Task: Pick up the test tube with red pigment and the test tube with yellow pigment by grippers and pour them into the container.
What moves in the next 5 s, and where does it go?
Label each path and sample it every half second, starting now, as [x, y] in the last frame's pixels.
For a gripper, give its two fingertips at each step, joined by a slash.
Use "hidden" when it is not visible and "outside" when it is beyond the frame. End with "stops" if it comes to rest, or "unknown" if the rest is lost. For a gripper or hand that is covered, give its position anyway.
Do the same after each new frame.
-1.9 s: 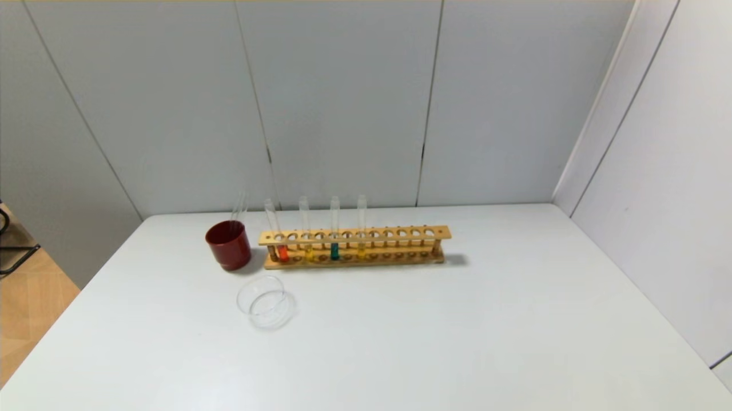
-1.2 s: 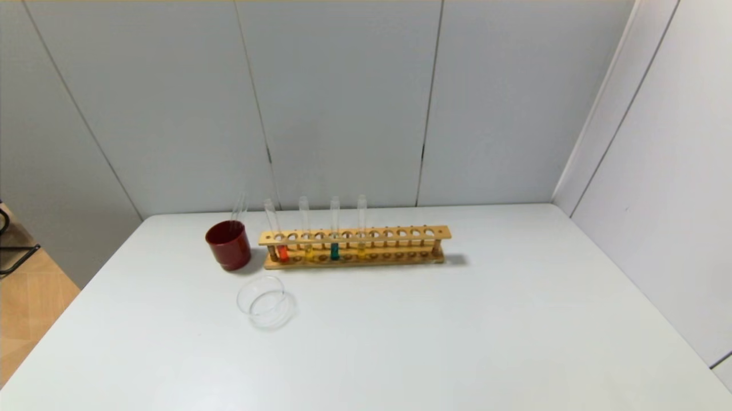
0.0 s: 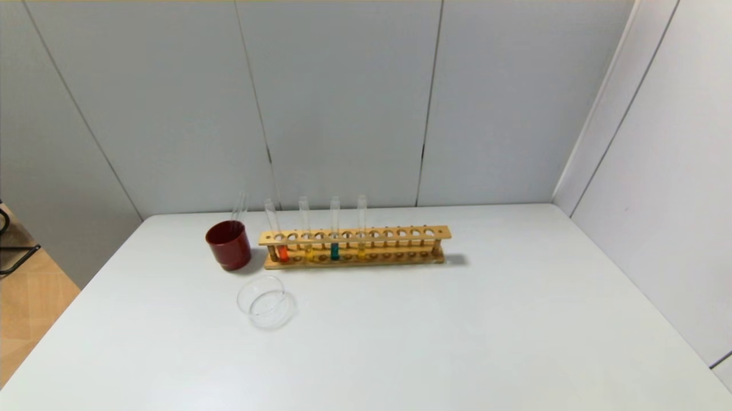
test tube with red pigment: [276, 231] [276, 231] [276, 231] [276, 231] [276, 231] [276, 231] [276, 231] [276, 231] [278, 229] [271, 202] [222, 179]
robot's left gripper: outside outside/[28, 184] [129, 164]/[175, 185] [197, 195]/[236, 209] [227, 214]/[262, 226] [246, 220]/[278, 231] [257, 221]/[288, 230] [271, 224]/[285, 229] [281, 226]/[285, 227] [271, 187]/[276, 188] [224, 140]/[231, 142]

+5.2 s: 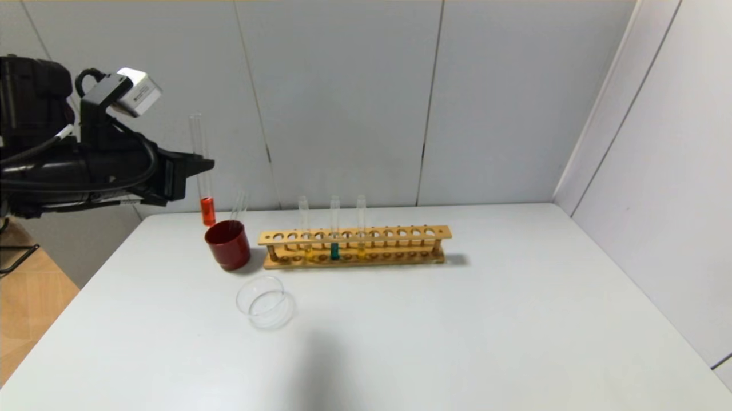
test tube with red pigment: [202, 170] [176, 254] [160, 299] [160, 306] [178, 301] [195, 295] [205, 291] [212, 289] [216, 286] [218, 284] [220, 282]
robot's left gripper: [200, 166]/[208, 169] [179, 249]/[186, 255] [170, 288]/[175, 296] [175, 296]/[178, 305] [191, 292]/[193, 301] [200, 288]/[201, 296] [204, 286]/[204, 295] [212, 283]/[212, 291] [212, 278]/[211, 287] [214, 274]/[212, 283] [212, 270]/[211, 279]

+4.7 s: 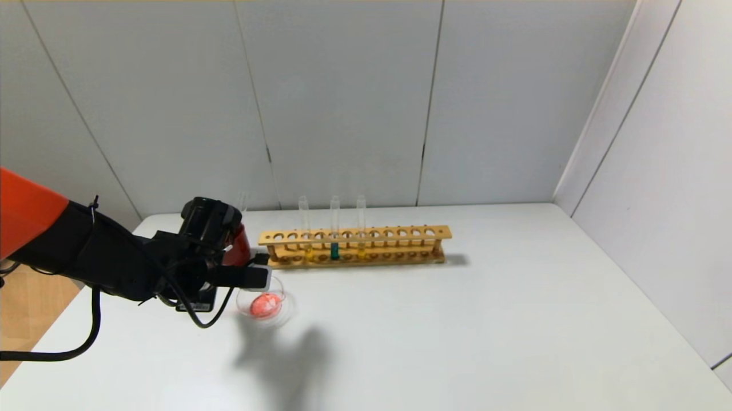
test tube with red pigment: [218, 283] [221, 281] [224, 279] [226, 279] [227, 279] [221, 279] [215, 256] [202, 202] [188, 172] [200, 183] [212, 203]
robot's left gripper: [215, 273]/[213, 281] [213, 269]/[210, 277] [216, 265]/[213, 273] [216, 263]/[212, 271] [214, 264]/[211, 272] [214, 261]/[211, 270] [213, 253]/[218, 261] [204, 175]/[214, 177] [186, 163]/[195, 164] [196, 177]/[204, 177] [211, 195]/[218, 195]

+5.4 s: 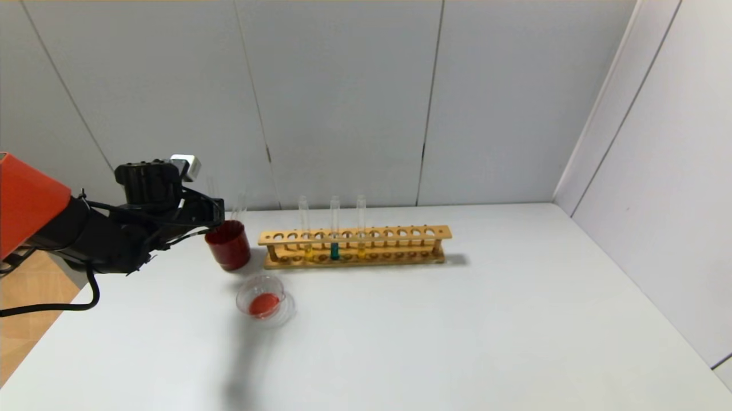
test tube with yellow pigment: [307, 229] [307, 229] [307, 229] [307, 229] [307, 229] [307, 229] [306, 229] [305, 229] [304, 228] [297, 203] [269, 190]
robot's left gripper: [215, 204]/[223, 204] [202, 204]/[237, 205] [185, 175]/[231, 178] [217, 195]/[253, 208] [259, 209]/[289, 229] [280, 212]/[311, 230] [293, 217]/[323, 232] [296, 216]/[324, 230] [308, 221]/[315, 225] [307, 212]/[312, 214] [286, 151]/[292, 153]

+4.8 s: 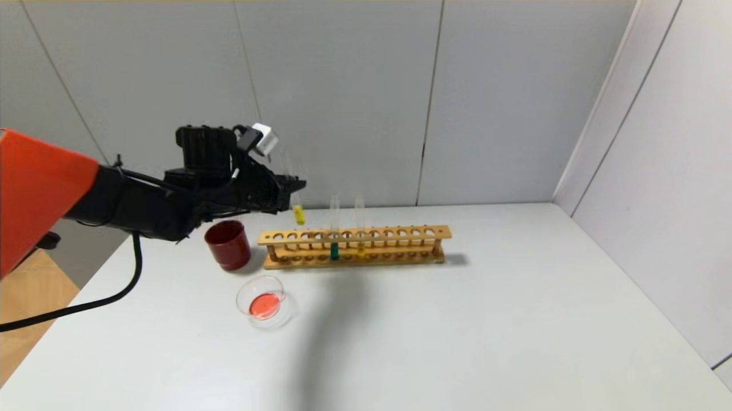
test tube with yellow pigment: [293, 188] [233, 192] [183, 217] [168, 264] [185, 286] [204, 293] [210, 292] [213, 291] [216, 289] [218, 286] [220, 283]
robot's left gripper: [299, 180]/[304, 183] [248, 141]/[255, 145] [194, 215]/[199, 222] [189, 259]/[192, 268] [196, 285]/[196, 294] [209, 287]/[208, 296] [208, 282]/[206, 290] [210, 282]/[207, 290] [209, 282]/[206, 290] [214, 278]/[211, 286] [214, 273]/[211, 281]

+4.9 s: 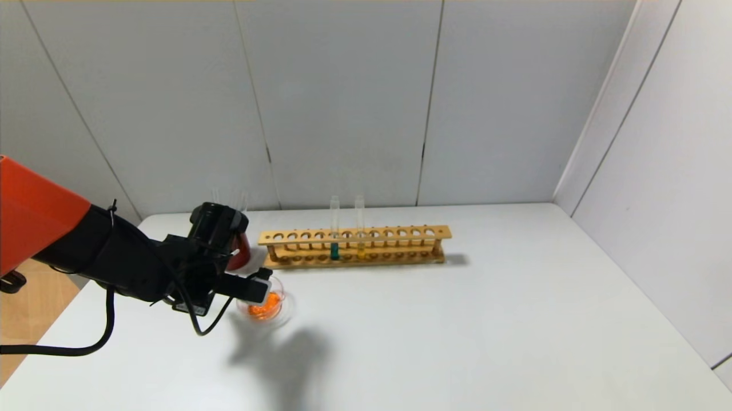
test tube with yellow pigment: [220, 284] [223, 281] [225, 279] [225, 279] [223, 277] [220, 244] [216, 198] [217, 180] [226, 201] [229, 214] [228, 221]
robot's left gripper: [214, 276]/[211, 284] [216, 269]/[212, 277] [213, 265]/[208, 273] [212, 266]/[207, 274] [215, 262]/[212, 270] [210, 249]/[215, 257] [199, 173]/[208, 175] [217, 176]/[225, 176] [224, 196]/[231, 197] [219, 204]/[234, 204] [187, 182]/[234, 185]

